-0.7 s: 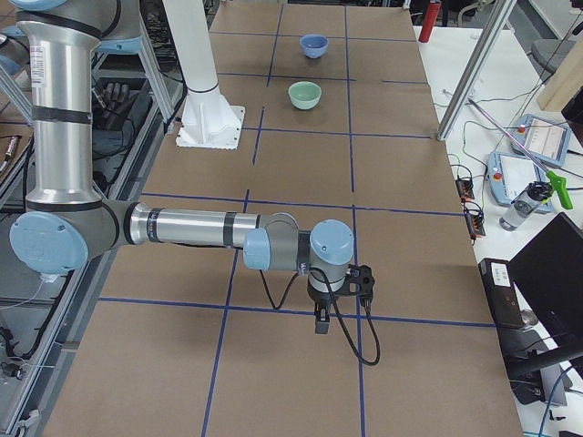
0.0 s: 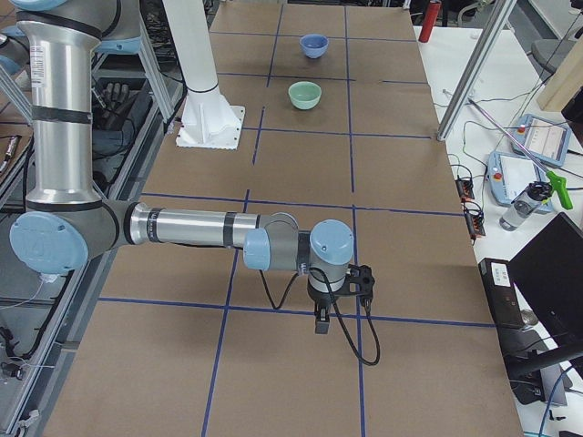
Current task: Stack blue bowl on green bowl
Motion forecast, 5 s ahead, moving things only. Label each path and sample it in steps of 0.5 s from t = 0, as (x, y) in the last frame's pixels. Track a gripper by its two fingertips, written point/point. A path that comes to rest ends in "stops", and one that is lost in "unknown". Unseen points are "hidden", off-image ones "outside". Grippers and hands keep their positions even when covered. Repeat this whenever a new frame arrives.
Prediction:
blue bowl: (314, 46) (314, 46) (314, 46) (317, 44) (321, 43) (326, 41) (320, 56) (314, 73) (308, 86) (304, 90) (304, 90)
left gripper: outside outside (317, 38)/(317, 35) (319, 37)/(319, 33) (322, 34)/(321, 32) (325, 32)/(324, 30) (318, 46)/(317, 44) (310, 63)/(309, 61) (304, 76)/(303, 74) (305, 78)/(303, 76) outside

